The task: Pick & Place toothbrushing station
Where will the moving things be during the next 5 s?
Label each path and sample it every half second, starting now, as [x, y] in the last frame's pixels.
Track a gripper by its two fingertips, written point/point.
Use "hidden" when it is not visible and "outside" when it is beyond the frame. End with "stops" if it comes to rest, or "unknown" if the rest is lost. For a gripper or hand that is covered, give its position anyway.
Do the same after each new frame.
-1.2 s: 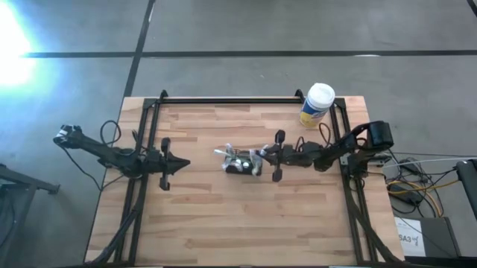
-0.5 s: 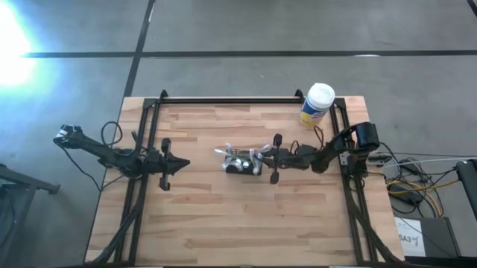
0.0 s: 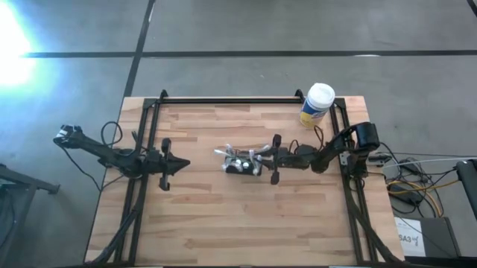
robot's left gripper: [191, 163]/[191, 164] [191, 163]/[191, 164] [191, 163]/[191, 164] [192, 164]/[192, 165] [192, 164]/[192, 165] [192, 164]/[192, 165] [186, 154]/[186, 154] [181, 150]/[181, 150] [183, 154]/[183, 154] stops
robot's right gripper: [252, 158]/[253, 155] [253, 157]/[254, 151] [254, 158]/[255, 151] [264, 151]/[264, 138] [298, 135]/[298, 125] [311, 132]/[311, 132] [323, 142]/[323, 142] [312, 147]/[312, 147] [305, 152]/[305, 152] stops

